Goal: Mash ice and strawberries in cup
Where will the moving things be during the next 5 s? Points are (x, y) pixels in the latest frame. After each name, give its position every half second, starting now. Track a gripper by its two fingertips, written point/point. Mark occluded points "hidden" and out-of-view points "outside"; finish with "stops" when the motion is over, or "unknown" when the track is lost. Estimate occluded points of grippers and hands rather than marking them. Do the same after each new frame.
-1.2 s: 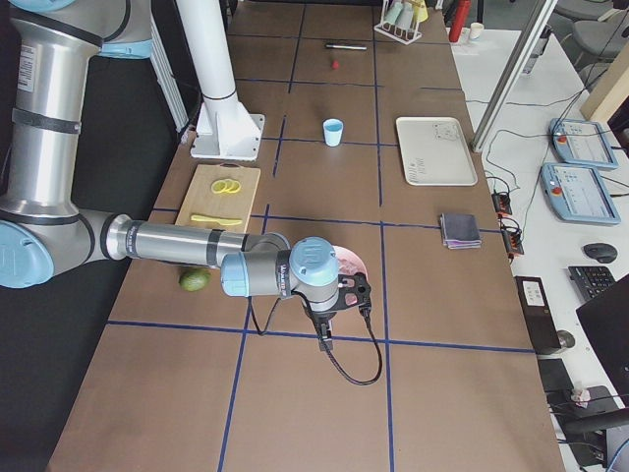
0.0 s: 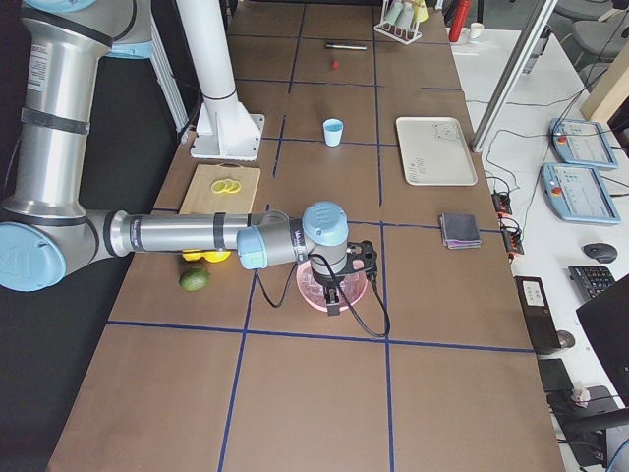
clear ice cube: hidden hidden hidden (326, 295) (326, 295) (327, 293) (328, 287) (331, 265) (337, 215) (344, 165) (341, 144)
robot's right gripper: (330, 273)/(333, 305) (329, 263)/(333, 291) (324, 267)/(330, 293) (321, 273)/(327, 296) (319, 277)/(325, 297) (320, 285)/(323, 297) (322, 285)/(324, 291) (327, 269)/(330, 276) (342, 219)/(344, 225) (344, 162)/(345, 168) (337, 129)/(337, 133)

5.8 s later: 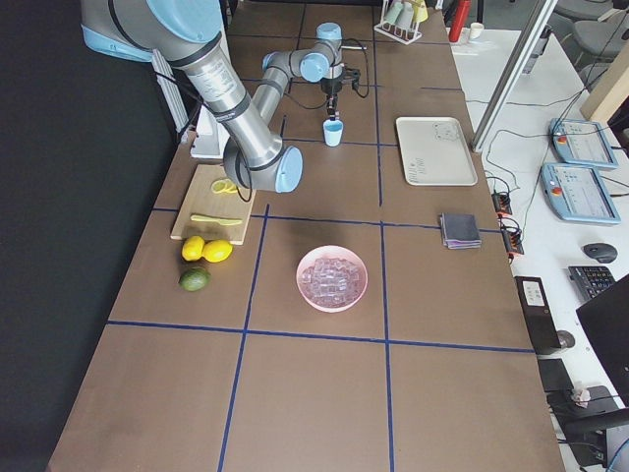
clear ice cube: (331, 285) (331, 285) (331, 285) (331, 285) (331, 285) (331, 285) (331, 285) (331, 285) (331, 285) (331, 283) (334, 267)
robot's right gripper: (333, 117)/(333, 122) (333, 110)/(332, 124) (337, 111)/(335, 125) (352, 128)/(353, 145) (358, 161)/(362, 182) (345, 205)/(348, 229) (333, 240)/(334, 265) (332, 260)/(333, 282) (332, 265)/(333, 284) (333, 268)/(333, 283) (333, 268)/(333, 275)

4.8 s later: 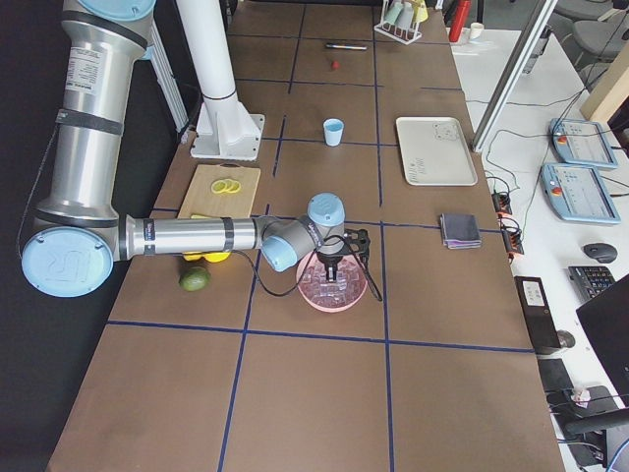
clear ice cube: (331, 281) (339, 235) (347, 189) (351, 150) (344, 137) (336, 124) hidden hidden hidden hidden hidden
robot's right gripper: (333, 271)/(333, 279) (336, 250)/(336, 257) (353, 191)/(353, 197) (352, 144)/(352, 148) (342, 119)/(341, 123) (337, 118)/(336, 122) (333, 119)/(332, 126) (336, 111)/(333, 126) (345, 130)/(345, 146) (346, 171)/(351, 188) (336, 210)/(345, 230)

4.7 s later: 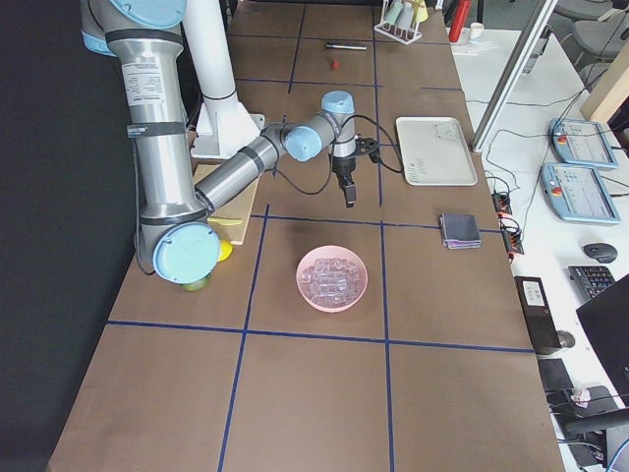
clear ice cube: (349, 290) (349, 290) (349, 290) (349, 290) (348, 289) (346, 287) (347, 265) (350, 221) (354, 176) (350, 145) hidden
robot's right gripper: (343, 188)/(350, 206) (331, 228)/(343, 249) (330, 258)/(344, 281) (337, 267)/(348, 290) (337, 273)/(346, 294) (338, 281)/(342, 291) (340, 273)/(343, 280) (353, 219)/(355, 225) (355, 169)/(356, 175) (350, 137)/(350, 142) (338, 121)/(338, 125)

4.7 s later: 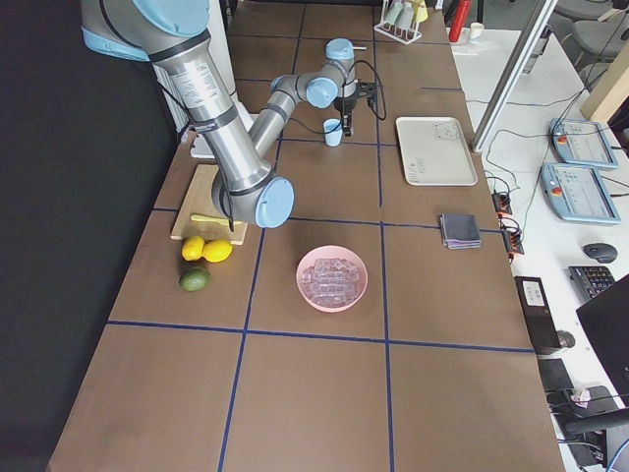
robot's left gripper: outside outside outside outside outside outside outside outside outside/(361, 2) (355, 15)/(353, 24) (348, 40)/(346, 50)
robot's right gripper: (345, 127)/(345, 132) (336, 120)/(335, 124) (333, 120)/(332, 126) (333, 112)/(331, 128) (350, 113)/(348, 130) (376, 136)/(379, 154) (385, 177)/(396, 199) (362, 245)/(375, 272) (323, 286)/(329, 319) (313, 292)/(318, 325) (313, 291)/(317, 324)

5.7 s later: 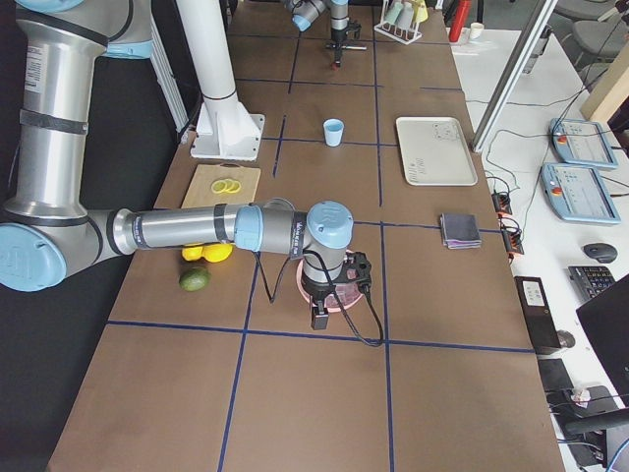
red strawberry: (335, 65) (335, 65) (335, 65) (335, 70) (336, 74) (336, 79) (337, 102) (336, 114) hidden hidden hidden
robot's left gripper: (341, 57)/(339, 67) (338, 61)/(336, 70) (337, 64)/(336, 70) (337, 64)/(336, 67) (343, 66)/(342, 69) (339, 77)/(338, 81) (338, 99)/(338, 104) (336, 113)/(337, 118) (335, 109)/(336, 120) (339, 96)/(338, 109) (351, 56)/(346, 67)

